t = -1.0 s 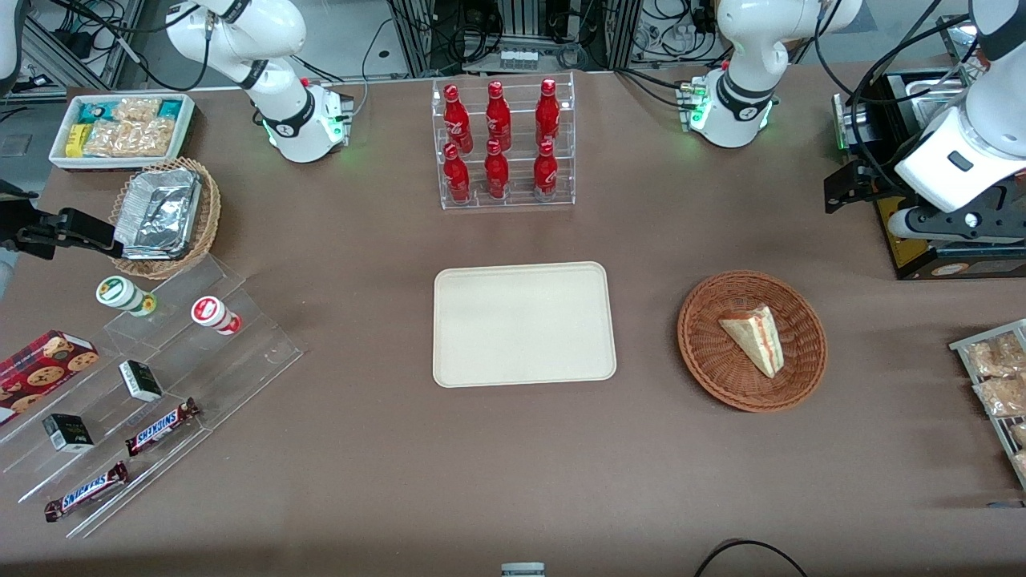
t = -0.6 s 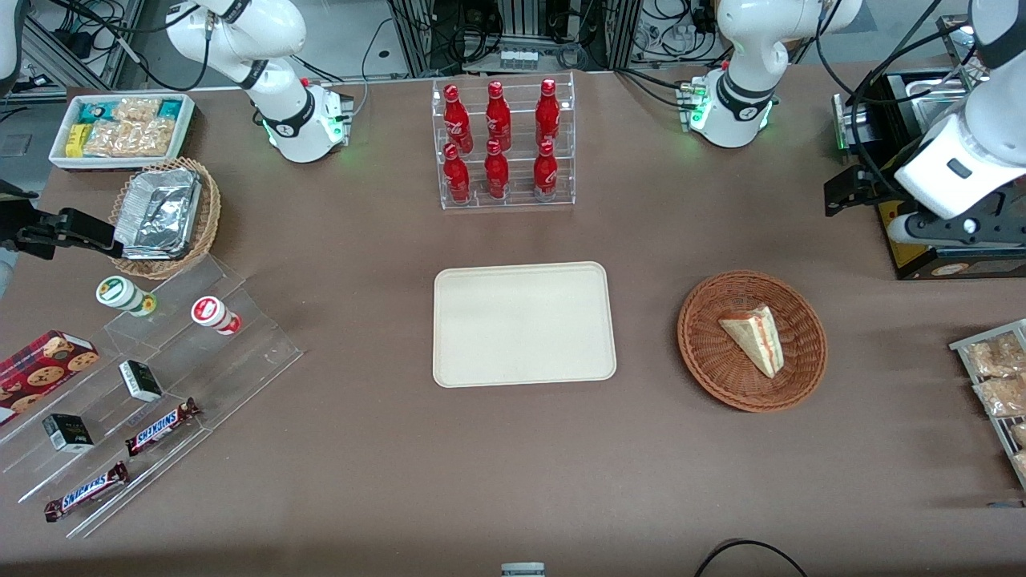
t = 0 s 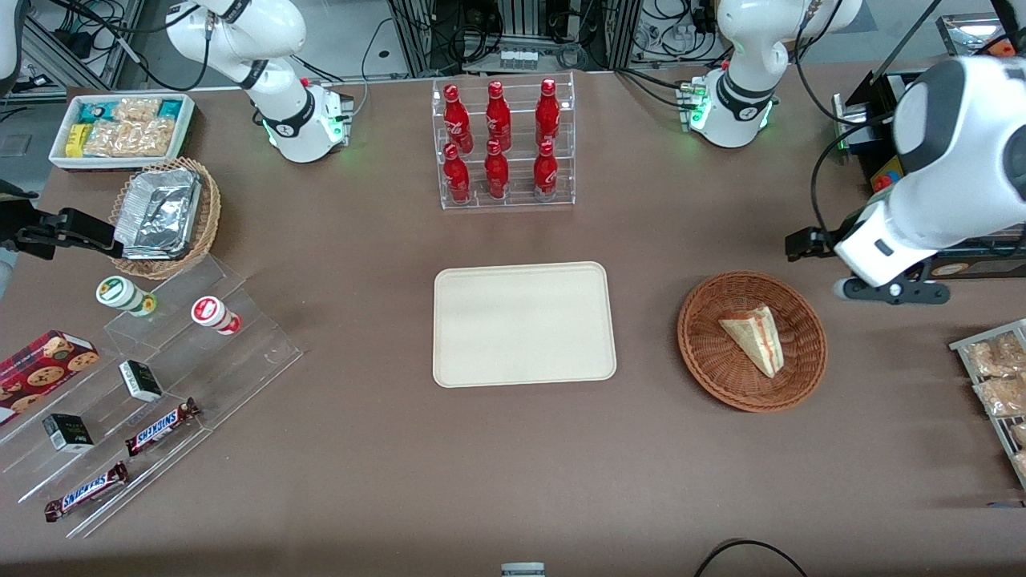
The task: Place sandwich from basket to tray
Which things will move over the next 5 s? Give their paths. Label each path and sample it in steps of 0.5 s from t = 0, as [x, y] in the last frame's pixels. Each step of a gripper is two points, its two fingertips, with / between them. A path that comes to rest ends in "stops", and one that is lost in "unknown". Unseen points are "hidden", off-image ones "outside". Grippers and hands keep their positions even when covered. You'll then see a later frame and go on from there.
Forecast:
wrapped triangular sandwich: [757, 340] [757, 340] [757, 340] [757, 340] [757, 340] [757, 340] [737, 340] [711, 341] [665, 338] [583, 328] [526, 323]
gripper: [791, 258]/[848, 261] [761, 287]/[810, 289] [755, 306]/[798, 293] [753, 326]/[781, 298] [745, 335]/[772, 308] [742, 335]/[762, 315] [748, 330]/[757, 322] [738, 322]/[744, 318] [654, 321]/[661, 319] [567, 312]/[574, 310] [520, 298]/[526, 296]

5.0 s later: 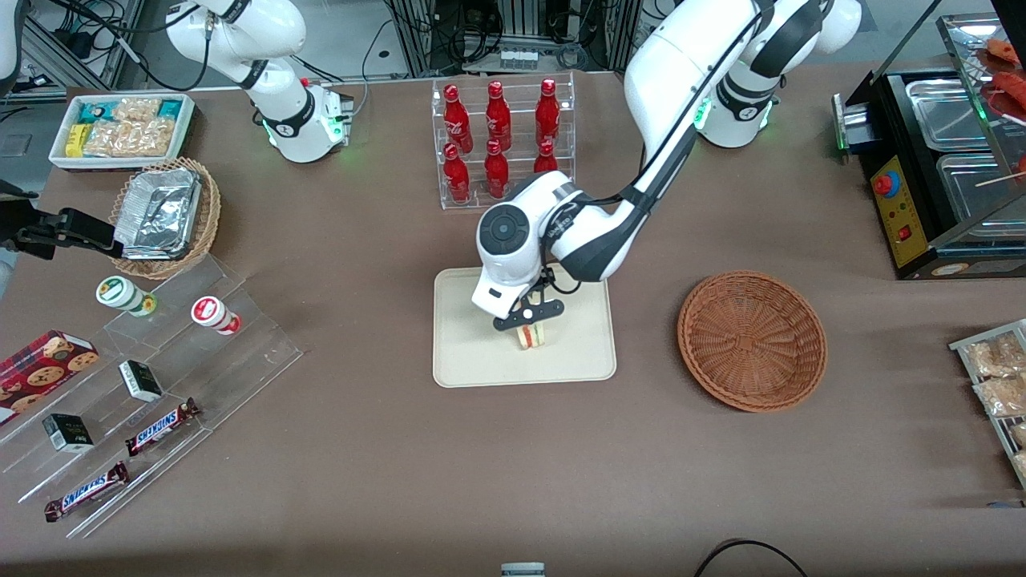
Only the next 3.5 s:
gripper: [520, 297]/[527, 295] [519, 308]/[525, 305] [514, 314]/[520, 312] [504, 319]/[524, 311] [509, 321]/[552, 303] [591, 321]/[642, 308] [718, 300]/[776, 299] [793, 266]/[854, 272]

